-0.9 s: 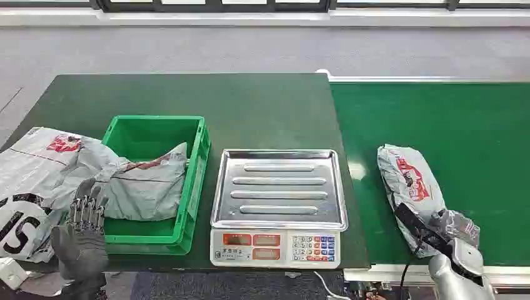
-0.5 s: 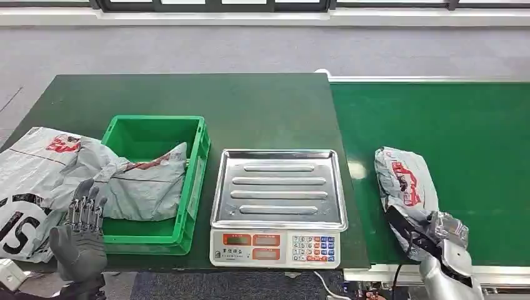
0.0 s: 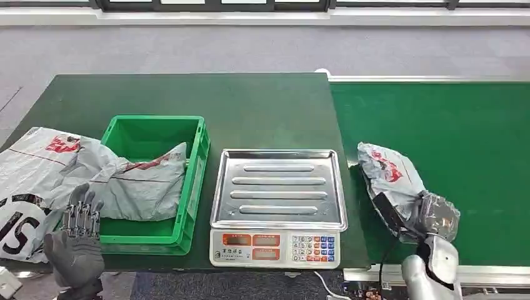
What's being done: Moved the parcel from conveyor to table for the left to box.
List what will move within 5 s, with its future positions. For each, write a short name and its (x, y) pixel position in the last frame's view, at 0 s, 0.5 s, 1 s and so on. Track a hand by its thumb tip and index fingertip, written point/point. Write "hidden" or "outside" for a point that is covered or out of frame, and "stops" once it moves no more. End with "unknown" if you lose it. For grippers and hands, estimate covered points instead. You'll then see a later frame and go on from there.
grey parcel with red print: (393, 191) (400, 149) (353, 129) (258, 144) (237, 159) (276, 169) (286, 170) (288, 171) (291, 172) (305, 174) (316, 175)
left robot hand: (49, 235)/(85, 184) (47, 239)/(83, 186) (54, 234)/(88, 183) (73, 221)/(104, 174) (78, 219)/(111, 173) (74, 222)/(108, 176) (79, 219)/(105, 179) (113, 207)/(135, 170) (225, 194)/(231, 152) (300, 198)/(296, 150) (309, 194)/(305, 158)
right robot hand: (407, 204)/(419, 200) (422, 181)/(434, 175) (388, 164)/(397, 156) (307, 164)/(313, 155) (285, 174)/(292, 165) (304, 183)/(313, 171) (290, 194)/(310, 156) (281, 201)/(311, 144) (284, 200)/(319, 131) (282, 196)/(323, 123) (280, 193)/(321, 122)

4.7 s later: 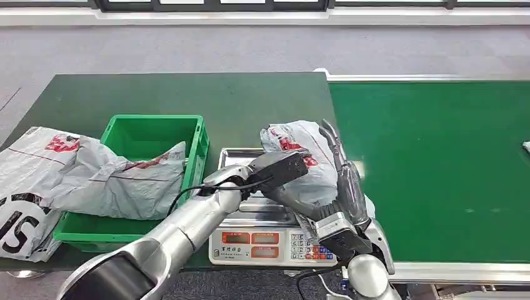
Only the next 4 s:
grey parcel with red print: (313, 176) (317, 174) (319, 172) (290, 155) (230, 115) (179, 89) (159, 102) (140, 131) (127, 147)
flat white parcel: (527, 147) (524, 150) (522, 153) (519, 156) (516, 159) (514, 163) (511, 167) (507, 170) (505, 172)
left robot hand: (310, 203)/(306, 154) (308, 189)/(305, 161) (305, 178)/(299, 167) (277, 162)/(266, 150) (229, 123)/(216, 112) (178, 98)/(166, 88) (161, 112)/(149, 101) (145, 143)/(133, 132) (135, 161)/(123, 151)
right robot hand: (278, 194)/(323, 122) (281, 193)/(320, 121) (282, 192)/(318, 121) (284, 190)/(321, 119) (288, 191)/(327, 121) (295, 196)/(336, 127) (299, 206)/(341, 138) (304, 209)/(346, 141) (306, 206)/(349, 138)

